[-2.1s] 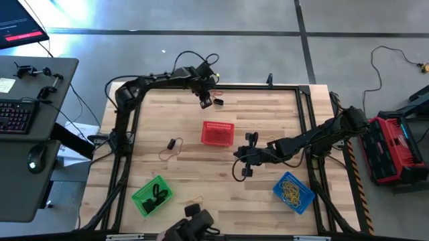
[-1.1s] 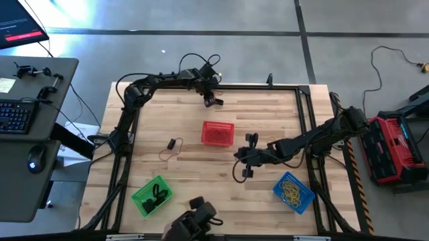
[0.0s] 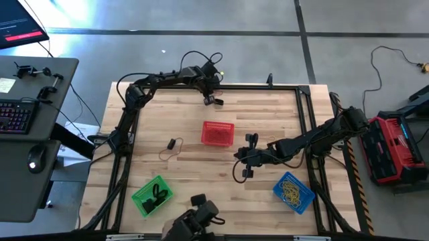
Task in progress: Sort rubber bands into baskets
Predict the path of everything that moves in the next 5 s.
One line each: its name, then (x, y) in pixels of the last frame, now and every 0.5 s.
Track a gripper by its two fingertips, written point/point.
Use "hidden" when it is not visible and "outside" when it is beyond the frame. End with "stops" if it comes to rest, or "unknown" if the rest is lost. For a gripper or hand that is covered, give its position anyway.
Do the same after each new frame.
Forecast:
red rubber band: (216, 94) (213, 84) (213, 80) (215, 89) (216, 102) (217, 114) (219, 126) (220, 129) (221, 131) hidden hidden
robot's left gripper: (211, 93)/(211, 93) (210, 85)/(210, 85) (209, 77)/(209, 77) (213, 86)/(213, 86) (218, 105)/(218, 105) (224, 123)/(224, 123) (217, 126)/(217, 126) (216, 131)/(216, 131) (215, 132)/(215, 132) (215, 133)/(215, 136) (226, 136)/(226, 138)
robot's right gripper: (234, 155)/(234, 155) (235, 156)/(235, 156) (235, 155)/(235, 155) (235, 155)/(235, 155) (240, 150)/(240, 150) stops

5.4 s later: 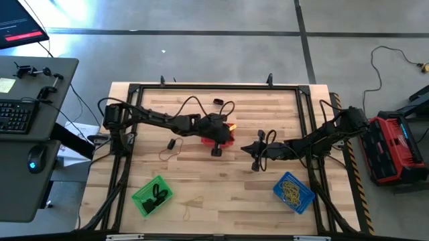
yellow rubber band: (192, 207) (192, 207) (192, 207) (192, 207) (192, 207) (192, 207) (192, 207) (193, 206) (196, 198) (207, 175) (221, 161)
robot's left gripper: (234, 140)/(234, 140) (227, 141)/(227, 141) (209, 159)/(209, 159) (191, 190)/(190, 191) (191, 194)/(190, 200) (191, 195)/(191, 201) (192, 195)/(192, 201) (191, 198)/(191, 201) (193, 190)/(193, 190) (210, 167)/(210, 167) (220, 159)/(220, 159)
robot's right gripper: (241, 149)/(241, 149) (241, 149)/(241, 149) (240, 150)/(240, 148) (240, 151)/(241, 148) (240, 151)/(241, 148) (240, 150)/(241, 147) (240, 150)/(241, 147) (240, 150)/(241, 147) (240, 150)/(241, 147) (233, 155)/(234, 151) (231, 164)/(231, 155)

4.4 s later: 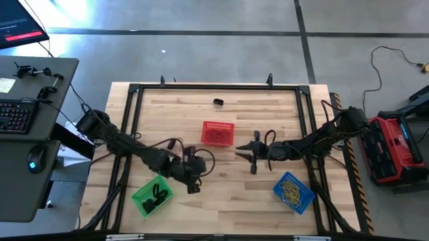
yellow rubber band: (204, 178) (220, 162) (225, 155) (226, 154) (228, 158) (241, 161) (265, 175) (285, 186) (291, 190) stops
robot's left gripper: (205, 170)/(205, 170) (219, 161)/(219, 161) (224, 157)/(224, 157) (225, 157)/(225, 157) (226, 160)/(226, 161) (223, 159)/(223, 165) (216, 159)/(216, 163) stops
robot's right gripper: (236, 153)/(236, 149) (231, 164)/(231, 156) (229, 166)/(228, 157) (224, 166)/(223, 157) (224, 163)/(224, 163) (241, 161)/(241, 161) (268, 166)/(268, 166) (290, 175)/(290, 175) (301, 186)/(301, 186) (309, 191)/(309, 191) (305, 189)/(305, 189)

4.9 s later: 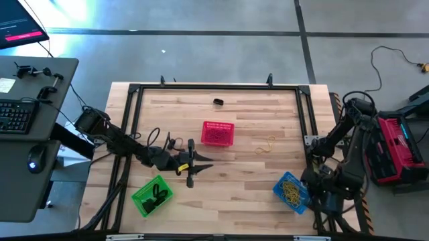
robot's left gripper: (213, 161)/(213, 165) (212, 156)/(212, 157) (198, 154)/(198, 154) (184, 158)/(184, 158) (174, 150)/(175, 152) (170, 144)/(174, 149) (168, 142)/(171, 146) (172, 144)/(172, 145) (175, 169)/(175, 169) (158, 194)/(158, 194) (156, 195)/(156, 195)
robot's right gripper: (308, 190)/(308, 190) (295, 185)/(295, 185) (293, 184)/(296, 179) (286, 178)/(287, 175) (261, 163)/(261, 163) (252, 154)/(252, 154) (250, 152)/(250, 152) (250, 152)/(250, 152) (249, 152)/(249, 152) (247, 155)/(247, 155) (246, 156)/(246, 156)

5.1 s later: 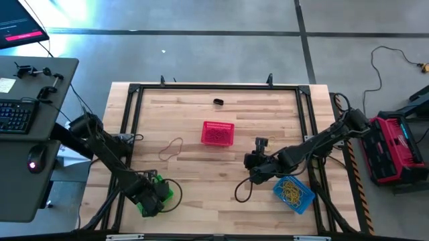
red rubber band: (171, 149) (171, 149) (171, 149) (171, 149) (171, 149) (171, 149) (171, 149) (171, 149) (171, 149) (171, 149) (179, 144)
robot's left gripper: (156, 194)/(156, 195) (151, 195)/(151, 201) (147, 195)/(147, 202) (163, 177)/(164, 183) (176, 154)/(177, 160) (181, 148)/(182, 154) (174, 149)/(175, 154) (177, 150)/(178, 155) (176, 152)/(177, 157) (177, 154)/(177, 154) (187, 148)/(187, 148)

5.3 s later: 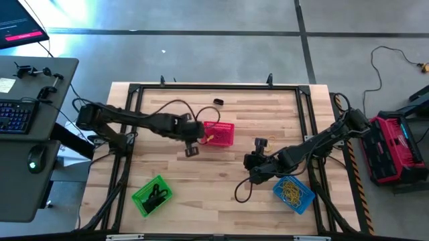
red rubber band: (189, 137) (208, 130) (212, 130) (216, 131) (217, 132) (217, 134) stops
robot's left gripper: (196, 137)/(196, 137) (211, 124)/(211, 124) (218, 125)/(218, 125) (221, 130)/(221, 130) (221, 135)/(221, 135) (221, 135)/(221, 135) (221, 132)/(222, 135) (223, 123)/(223, 126) (213, 106)/(213, 106) (216, 99)/(216, 99) (215, 103)/(215, 103)

